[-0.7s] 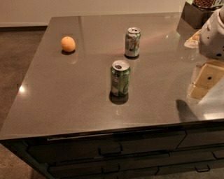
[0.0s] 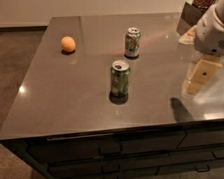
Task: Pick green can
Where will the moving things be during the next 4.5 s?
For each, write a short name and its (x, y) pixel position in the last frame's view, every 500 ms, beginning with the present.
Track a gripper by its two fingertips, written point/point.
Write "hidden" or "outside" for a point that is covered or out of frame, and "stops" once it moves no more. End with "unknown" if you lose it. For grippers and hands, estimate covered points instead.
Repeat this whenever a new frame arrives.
green soda can: (120, 78) (120, 78) (120, 78) (120, 78) (120, 78) (120, 78) (120, 78) (119, 79) (114, 66) (109, 54)
robot gripper: (187, 96)/(180, 41) (171, 91)/(164, 40) (156, 86)/(147, 39) (143, 84)/(134, 41) (136, 89)/(125, 48) (129, 91)/(118, 54) (123, 90)/(114, 63) (120, 86)/(115, 68) (114, 72)/(110, 54) (109, 60)/(104, 41)

